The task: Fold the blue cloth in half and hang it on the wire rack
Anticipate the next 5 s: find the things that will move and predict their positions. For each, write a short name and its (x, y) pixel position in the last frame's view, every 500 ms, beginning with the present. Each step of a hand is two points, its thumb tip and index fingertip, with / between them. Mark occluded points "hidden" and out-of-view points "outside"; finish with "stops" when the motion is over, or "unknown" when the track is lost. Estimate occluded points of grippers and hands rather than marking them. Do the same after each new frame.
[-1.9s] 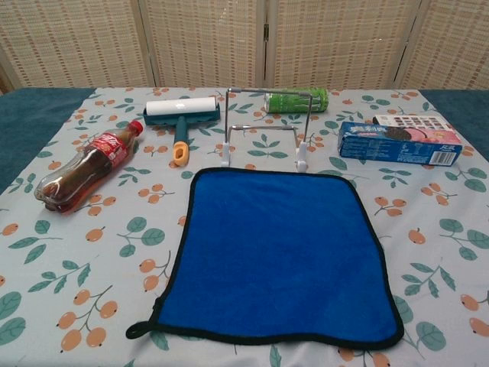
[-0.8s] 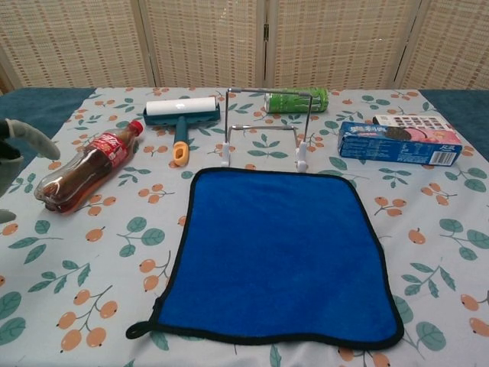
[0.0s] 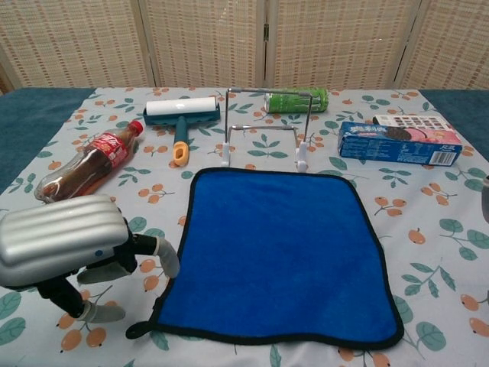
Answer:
blue and grey cloth: (278, 256) (278, 256) (278, 256) (280, 256) (280, 256) (280, 256) (280, 256) (279, 255) (278, 254) (278, 250) (281, 237)
left robot hand: (122, 313)/(173, 274) (113, 322)/(187, 291) (142, 319)/(192, 300) (176, 314)/(184, 307) (174, 317)/(183, 310) (171, 316)/(181, 309) (168, 316)/(179, 309) (167, 316)/(178, 309) (165, 315)/(175, 308) (167, 302)/(178, 295) (186, 256)/(192, 249)
right robot hand: (487, 271)/(487, 220) outside outside outside (452, 323)/(425, 285) (414, 334)/(391, 302) (401, 343)/(378, 316) (391, 340)/(369, 315) (376, 332)/(361, 317) (375, 315)/(365, 304) (385, 272)/(377, 262)

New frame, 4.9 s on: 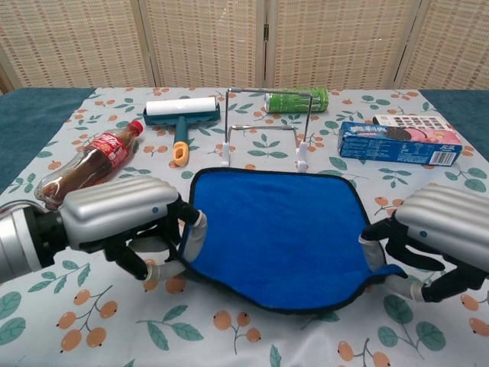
blue and grey cloth: (280, 240) (284, 225) (284, 215) (281, 209) (277, 205) stops
left robot hand: (183, 266)/(189, 258) (201, 217)/(205, 210) (203, 188)/(206, 182) (194, 179)/(196, 172) (189, 176)/(191, 168) (186, 173)/(190, 164) (183, 165)/(194, 143) (160, 148)/(174, 106) (99, 129)/(115, 77) (46, 132)/(67, 72) (25, 135)/(45, 74)
right robot hand: (387, 281)/(378, 271) (376, 236)/(371, 225) (370, 209)/(367, 198) (362, 198)/(360, 188) (351, 191)/(348, 181) (347, 188)/(344, 179) (349, 191)/(330, 157) (363, 177)/(334, 122) (386, 169)/(355, 130) (402, 193)/(368, 162) (380, 209)/(350, 183)

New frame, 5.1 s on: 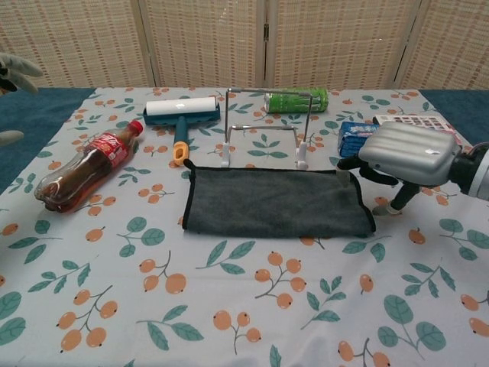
blue and grey cloth: (277, 203) (277, 203) (276, 202) (275, 201) (274, 200) (271, 186) (303, 136) (286, 95) (276, 74) (268, 82) (267, 86)
left robot hand: (22, 135)/(41, 74) (22, 138)/(40, 75) (23, 141)/(42, 75) (23, 143)/(43, 75) (25, 144)/(46, 76) (13, 135)/(33, 65) (8, 132)/(28, 61) (3, 135)/(18, 64) (0, 137)/(11, 67) (0, 140)/(7, 71) (0, 144)/(8, 78)
right robot hand: (374, 211)/(345, 186) (365, 210)/(335, 193) (360, 208)/(335, 194) (353, 204)/(335, 193) (351, 199)/(338, 189) (348, 151)/(334, 139) (342, 47)/(326, 29) (312, 20)/(297, 11) (291, 5)/(276, 0) (281, 12)/(268, 0) (285, 18)/(272, 0)

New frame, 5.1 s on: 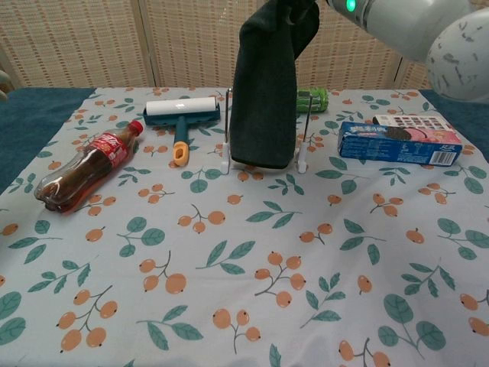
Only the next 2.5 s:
blue and grey cloth: (267, 86) (274, 83) (273, 93) (272, 125) stops
right robot hand: (287, 18)/(274, 0) (289, 18)/(275, 0) (290, 35)/(279, 15) (290, 43)/(267, 0) (306, 31)/(290, 0) (426, 18)/(409, 0)

